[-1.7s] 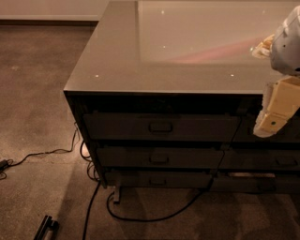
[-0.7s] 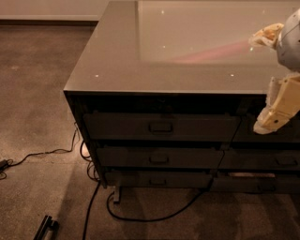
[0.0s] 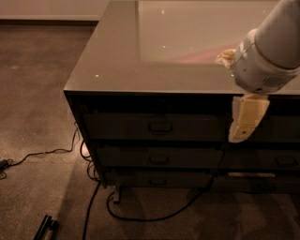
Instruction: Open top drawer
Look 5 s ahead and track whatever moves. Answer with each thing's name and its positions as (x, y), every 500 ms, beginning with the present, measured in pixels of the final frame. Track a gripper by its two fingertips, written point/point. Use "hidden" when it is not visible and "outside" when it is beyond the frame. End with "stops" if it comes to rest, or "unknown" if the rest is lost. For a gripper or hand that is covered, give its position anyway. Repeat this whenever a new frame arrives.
robot gripper: (217, 60)/(232, 140) (205, 78)/(222, 149) (204, 83)/(221, 151) (186, 85)/(205, 153) (172, 90)/(194, 156) (162, 96)/(184, 159) (158, 100)/(177, 159) (157, 101)/(173, 157) (157, 100)/(172, 155) (159, 98)/(174, 153) (163, 101)/(176, 155)

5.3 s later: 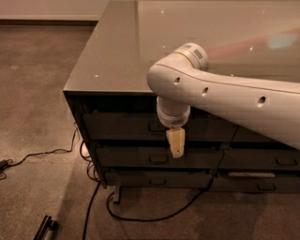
green snack bag: (156, 103) (156, 103) (156, 103) (156, 103) (156, 103) (156, 103) (156, 103) (156, 104) (157, 107) stops
robot gripper: (165, 104)/(177, 157) (165, 105)/(176, 157) (166, 106)/(175, 157) (167, 108)/(177, 159) (172, 109)/(180, 159) (179, 110)/(183, 157) (185, 111)/(187, 156) (183, 117)/(184, 147) (179, 124)/(180, 137) (179, 122)/(182, 143) (180, 118)/(187, 166)

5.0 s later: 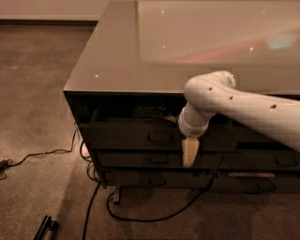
gray drawer with metal handle: (161, 130) (161, 131) (162, 135) (162, 137) (162, 138) (162, 138) (162, 137) (162, 137) (162, 137) (163, 142) (163, 149)
green snack bag: (157, 109) (157, 110) (157, 115) (157, 118) (157, 119) (157, 119) (157, 119) (157, 119) (157, 119) (157, 125) (157, 134)
robot gripper: (180, 118)/(187, 166) (181, 124)/(189, 173) (183, 131)/(188, 168) (184, 136)/(187, 162) (184, 135)/(190, 169) (184, 132)/(193, 179) (185, 128)/(195, 181) (185, 129)/(194, 180) (186, 134)/(194, 178) (191, 148)/(195, 174) (194, 159)/(197, 174)

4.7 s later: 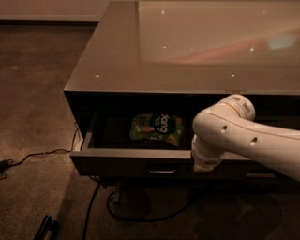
gray drawer with metal handle: (163, 145) (163, 151) (163, 152) (163, 150) stops
green snack bag: (157, 128) (157, 136) (157, 137) (157, 135) stops
robot gripper: (193, 154)/(196, 170) (194, 162)/(198, 177) (195, 163)/(198, 177) (195, 160)/(198, 175) (195, 151)/(201, 181) (195, 139)/(205, 191) (194, 128)/(204, 188) (193, 123)/(201, 176) (193, 129)/(197, 158) (195, 135)/(198, 152) (196, 141)/(198, 146)

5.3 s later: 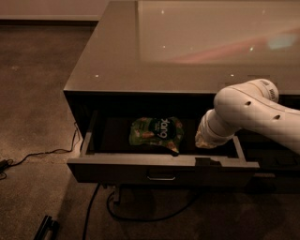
gray drawer with metal handle: (163, 149) (163, 149) (163, 149) (163, 152) (163, 156) (163, 157) (163, 160) (164, 162) (164, 162) (164, 166) (164, 177)
green snack bag: (157, 133) (157, 133) (157, 133) (157, 138) (157, 144) (157, 146) (157, 150) (157, 152) (157, 152) (156, 156) (156, 170)
robot gripper: (196, 142)/(198, 146) (192, 146)/(194, 150) (187, 151)/(189, 156) (188, 158)/(190, 162) (195, 165)/(196, 169) (199, 169)/(201, 174) (200, 174)/(202, 179) (198, 177)/(200, 181) (198, 177)/(201, 181) (198, 170)/(204, 188) (196, 149)/(213, 207)

